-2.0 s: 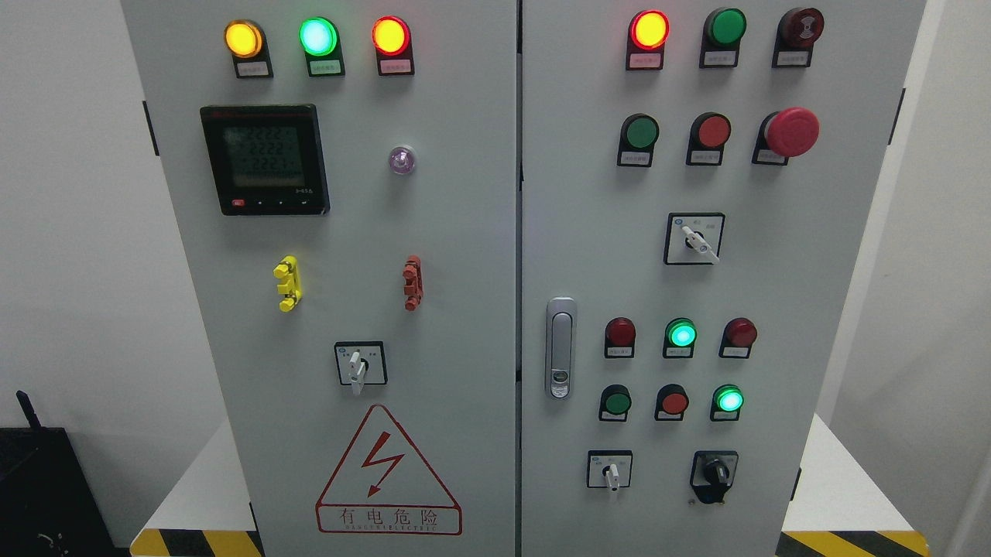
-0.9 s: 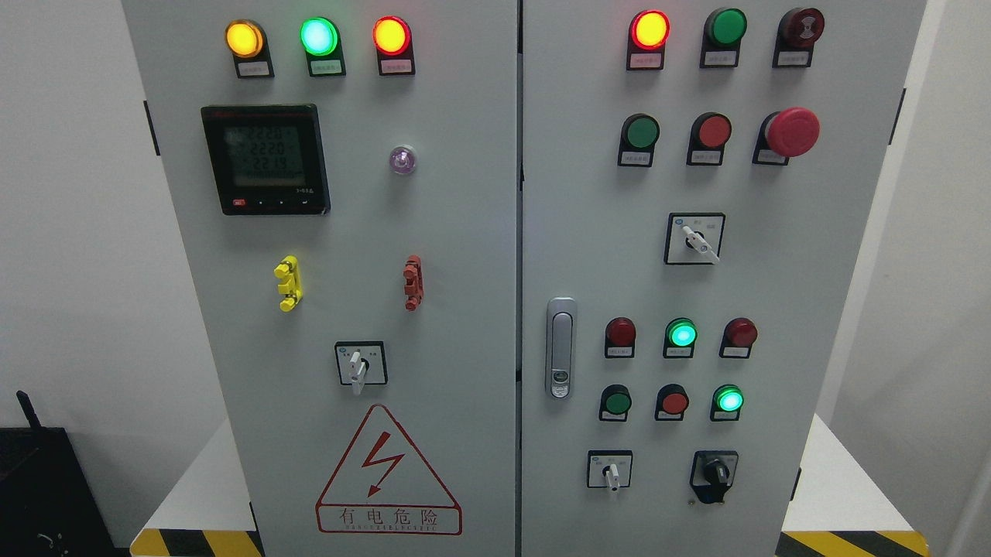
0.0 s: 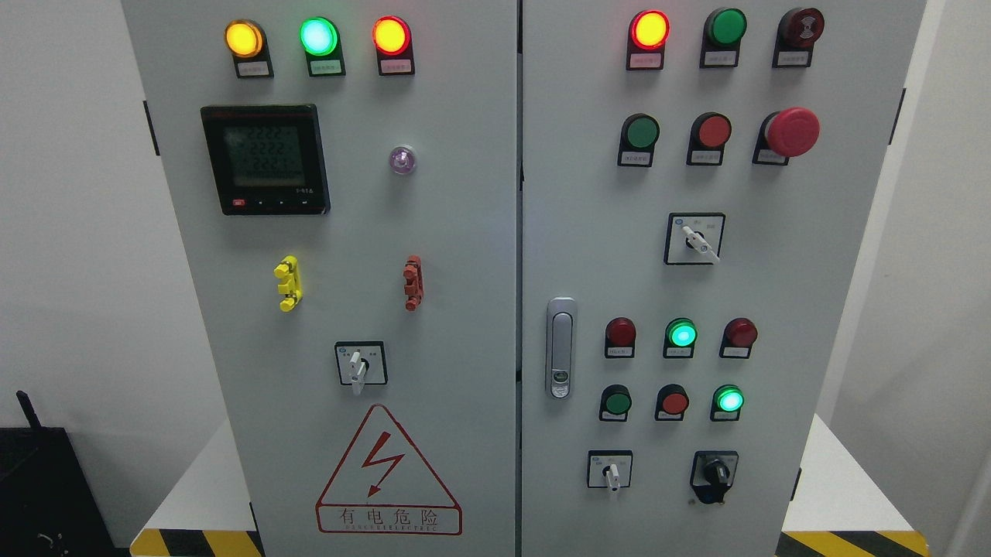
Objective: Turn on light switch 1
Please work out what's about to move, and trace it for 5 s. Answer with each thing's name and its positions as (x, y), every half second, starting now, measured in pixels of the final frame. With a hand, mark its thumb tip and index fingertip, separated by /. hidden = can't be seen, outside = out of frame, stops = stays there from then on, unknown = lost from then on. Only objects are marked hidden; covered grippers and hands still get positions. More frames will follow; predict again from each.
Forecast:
grey robot hand: outside outside outside outside (341, 480)/(317, 470) (347, 460)/(323, 454) (356, 435)/(330, 433) (364, 416)/(336, 415) (364, 401)/(336, 402) (365, 390)/(338, 393) (372, 382)/(345, 384)

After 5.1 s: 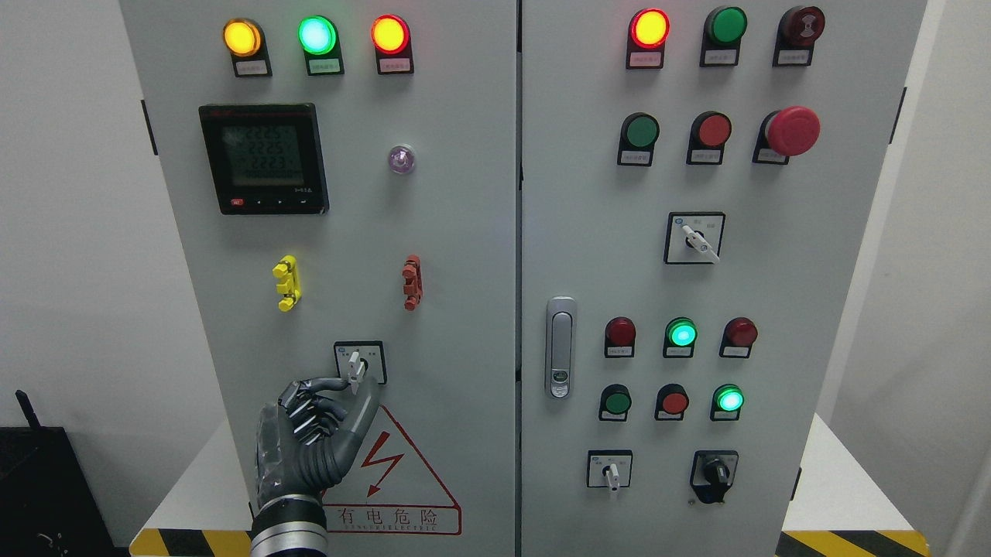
grey robot hand: (373, 381)/(347, 382) (376, 375)/(351, 382) (376, 373)/(351, 380) (374, 372)/(350, 378) (373, 369)/(350, 378) (373, 368)/(350, 378) (373, 367)/(350, 378) (373, 365)/(351, 378) stops

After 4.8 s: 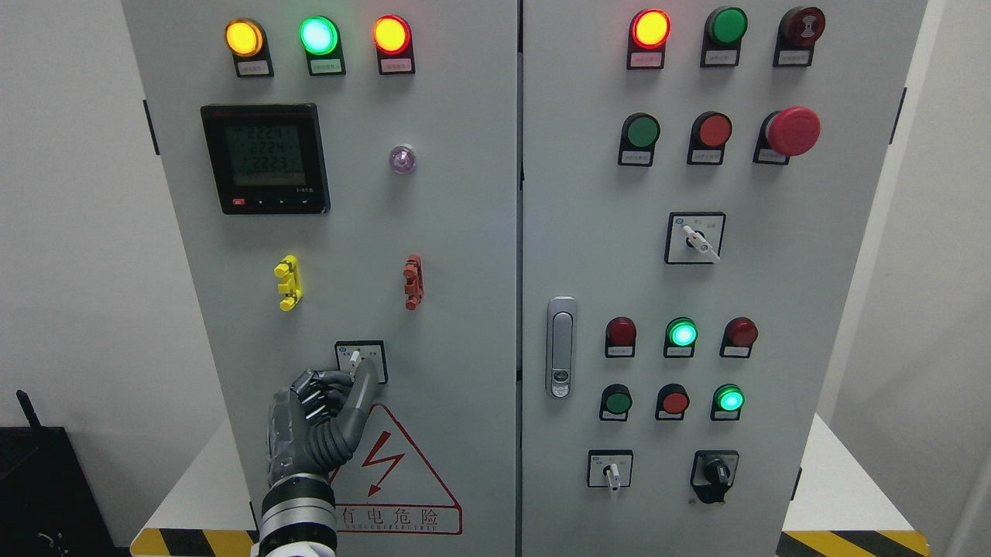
grey robot hand: (369, 360)/(352, 378) (367, 360)/(352, 378) (363, 357)/(349, 377) (359, 356)/(345, 376) (356, 356)/(343, 375) (363, 357)/(346, 377) (369, 358)/(350, 380) (363, 376)/(345, 398) (352, 429)/(334, 447) outside outside

